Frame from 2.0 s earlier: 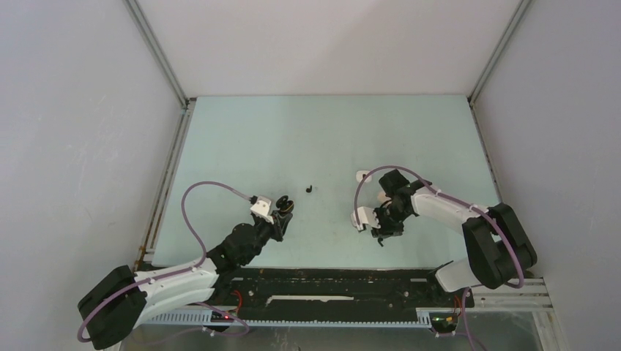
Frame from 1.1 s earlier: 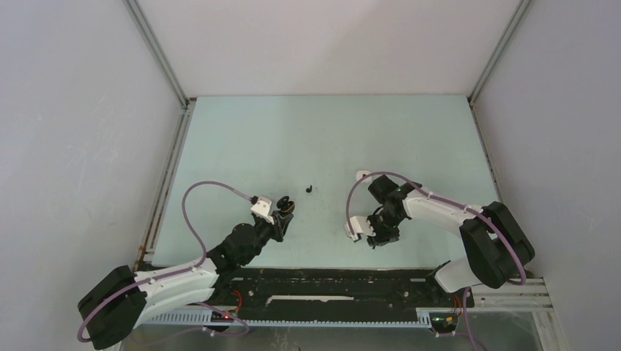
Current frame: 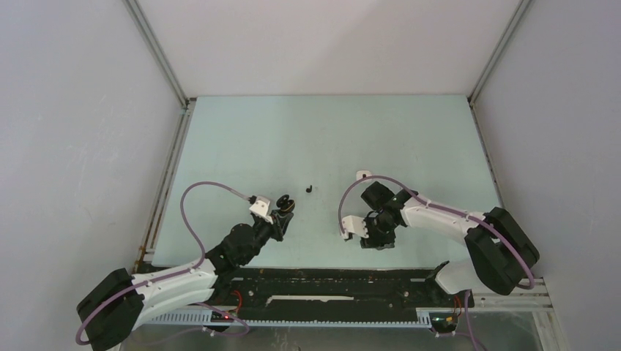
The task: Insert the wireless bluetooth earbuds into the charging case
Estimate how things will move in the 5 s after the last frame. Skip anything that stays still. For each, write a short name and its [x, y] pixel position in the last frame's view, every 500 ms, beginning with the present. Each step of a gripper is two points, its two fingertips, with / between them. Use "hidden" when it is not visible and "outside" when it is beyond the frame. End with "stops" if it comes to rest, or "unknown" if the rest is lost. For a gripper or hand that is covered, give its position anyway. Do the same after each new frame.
black earbud: [374, 243] [375, 242] [375, 242] [375, 242] [375, 240] [370, 236] [365, 234] [362, 238] [361, 240] stops
robot's right gripper: [378, 249]/[376, 238] [379, 243]/[379, 234] [379, 243]/[378, 234] [377, 243]/[376, 236] [376, 240]/[376, 236] [371, 228]/[371, 226] [368, 233]/[368, 231] [364, 236]/[364, 229] [364, 243]/[363, 234] [358, 242]/[357, 234] [357, 240]/[357, 232]

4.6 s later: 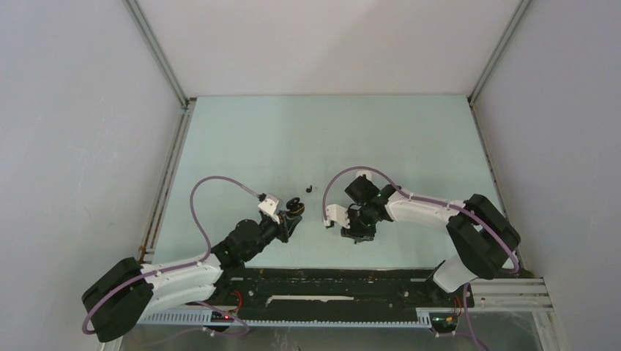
black charging case: [295, 207] [295, 207] [295, 207] [303, 208] [327, 201] [331, 205] [331, 206] [330, 207] [331, 207] [334, 206] [337, 215]
black earbud: [356, 240] [356, 239] [356, 239] [353, 222] hidden hidden hidden hidden hidden hidden [337, 218]
robot's left gripper: [297, 213]/[300, 215] [297, 213]/[300, 215] [297, 213]/[300, 215] [304, 216]/[307, 218] [331, 209]/[333, 211] [338, 211]/[340, 213] [341, 211]/[343, 212] [339, 211]/[341, 212] [339, 214]/[341, 215] [338, 213]/[340, 214] [339, 223]/[340, 226]
robot's right gripper: [357, 241]/[356, 233] [358, 240]/[357, 232] [358, 238]/[358, 234] [356, 219]/[356, 215] [350, 198]/[350, 194] [346, 195]/[346, 191] [344, 195]/[344, 191] [343, 197]/[343, 193] [343, 203]/[343, 198] [345, 220]/[344, 210] [361, 198]/[362, 189]

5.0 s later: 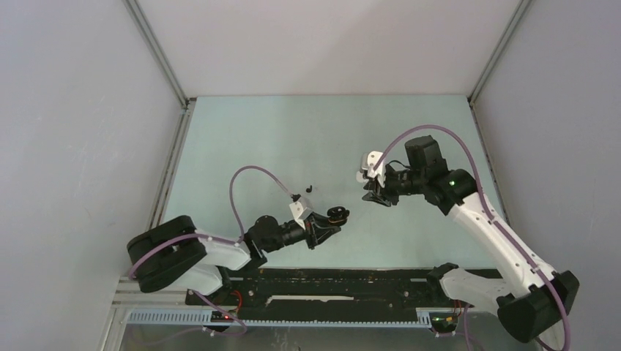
black charging case: [338, 215] [343, 229] [343, 230] [343, 232] [343, 233] [331, 220] [295, 209] [292, 213] stops
black earbud: [337, 218] [342, 232] [343, 233] [342, 235] [342, 236] [332, 223] hidden hidden hidden hidden hidden
robot's left gripper: [339, 223]/[340, 226] [342, 234]/[343, 238] [342, 235]/[343, 239] [342, 238]/[342, 241] [342, 239]/[343, 243] [333, 226]/[335, 230] [297, 215]/[300, 218] [295, 221]/[298, 224] stops
robot's right gripper: [362, 198]/[363, 190] [361, 226]/[359, 208] [356, 235]/[353, 215] [351, 239]/[348, 220] [351, 237]/[347, 215] [352, 198]/[355, 180] [323, 175]/[327, 167] [310, 178]/[314, 170] [308, 183]/[313, 174] [313, 189]/[319, 180] [316, 196]/[321, 186]

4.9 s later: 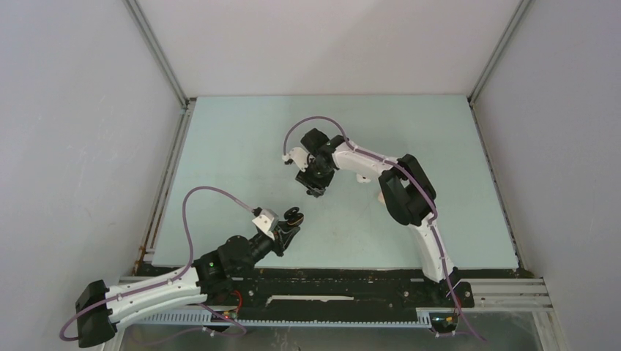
robot's right gripper: [316, 196]/[321, 186] [324, 188]/[329, 179] [311, 197]/[315, 186] [310, 194]/[314, 184] [312, 190]/[315, 182] [306, 195]/[309, 186] [312, 189]/[315, 181] [315, 186]/[318, 178] [314, 183]/[317, 175] [312, 183]/[316, 174] [311, 190]/[315, 180]

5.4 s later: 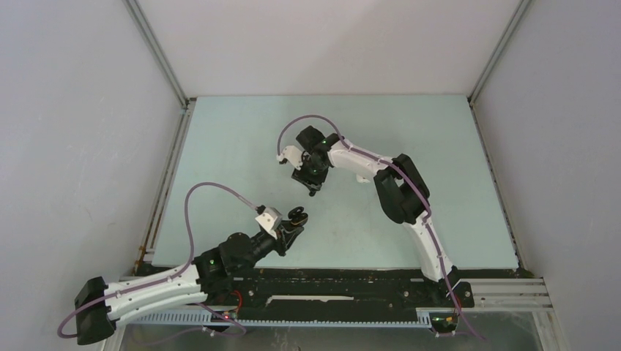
black charging case: [298, 216] [297, 215] [297, 215] [297, 214] [297, 215] [297, 215] [297, 215] [297, 215] [294, 213] [292, 206] [315, 202]
black earbud: [312, 193] [314, 198] [314, 198] [314, 199] [314, 199] [312, 198] [309, 197] [308, 197] [314, 198] [331, 196] [344, 200]
robot's left gripper: [300, 224]/[302, 226] [299, 223]/[302, 225] [299, 222]/[302, 225] [299, 222]/[302, 225] [299, 223]/[302, 225] [299, 223]/[302, 225] [299, 223]/[302, 225] [299, 223]/[302, 225] [299, 222]/[302, 225] [293, 216]/[296, 217] [318, 210]/[321, 211]
robot's right gripper: [312, 191]/[316, 182] [320, 198]/[324, 188] [321, 201]/[326, 190] [317, 204]/[321, 193] [323, 198]/[327, 188] [315, 200]/[317, 191] [310, 199]/[312, 192] [309, 199]/[310, 194] [311, 198]/[312, 197] [334, 189]/[335, 187] [346, 183]/[347, 181]

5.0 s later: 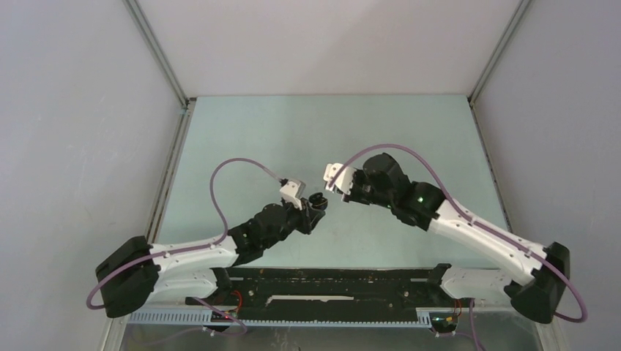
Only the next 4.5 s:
black charging case: [317, 202] [333, 206] [329, 207] [327, 211] [326, 211] [325, 213] [326, 214] [330, 208] [335, 226] [335, 230]
robot's left gripper: [320, 210]/[323, 211] [338, 212]/[341, 214] [341, 210]/[343, 212] [340, 211]/[343, 213] [338, 210]/[340, 212] [337, 211]/[340, 213] [336, 213]/[338, 215] [334, 212]/[336, 214] [334, 235]/[335, 239] [337, 238]/[338, 242]
robot's right gripper: [347, 183]/[347, 182] [341, 193]/[342, 191] [335, 194]/[336, 192] [334, 194]/[335, 192] [333, 197]/[333, 195] [332, 199]/[332, 197] [330, 207]/[330, 199] [344, 221]/[342, 197] [355, 225]/[352, 195] [345, 249]/[337, 222]

